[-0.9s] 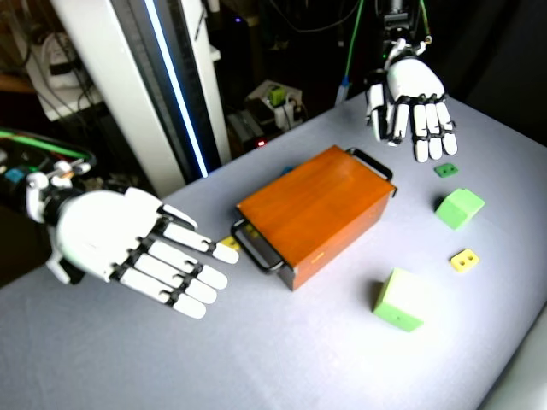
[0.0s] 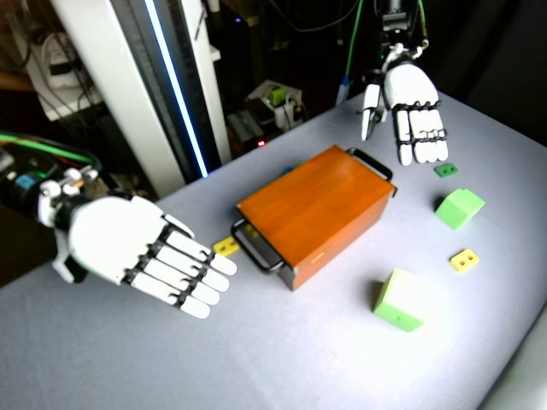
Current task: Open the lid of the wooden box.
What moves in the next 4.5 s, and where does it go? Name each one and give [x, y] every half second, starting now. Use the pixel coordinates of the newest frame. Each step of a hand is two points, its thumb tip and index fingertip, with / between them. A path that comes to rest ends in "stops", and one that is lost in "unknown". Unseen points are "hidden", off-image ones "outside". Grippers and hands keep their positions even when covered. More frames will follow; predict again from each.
wooden box lid with black handles: [315, 206] [315, 206] [315, 206] [316, 206] [316, 204] [317, 203] [319, 203] [328, 203] [354, 229] [384, 266]
left robot hand: [193, 237]/[234, 269] [198, 240]/[240, 274] [206, 241]/[249, 273] [214, 240]/[258, 267] [214, 237]/[258, 267] [214, 234]/[257, 266] [215, 231]/[259, 264] [220, 227]/[265, 257] [230, 226]/[277, 254] [239, 227]/[289, 256]
right robot hand: [365, 138]/[406, 163] [356, 140]/[390, 168] [348, 141]/[381, 169] [344, 143]/[377, 166] [345, 143]/[377, 166] [346, 143]/[376, 165] [349, 141]/[378, 163] [357, 136]/[390, 152] [367, 138]/[407, 151] [374, 145]/[422, 158]

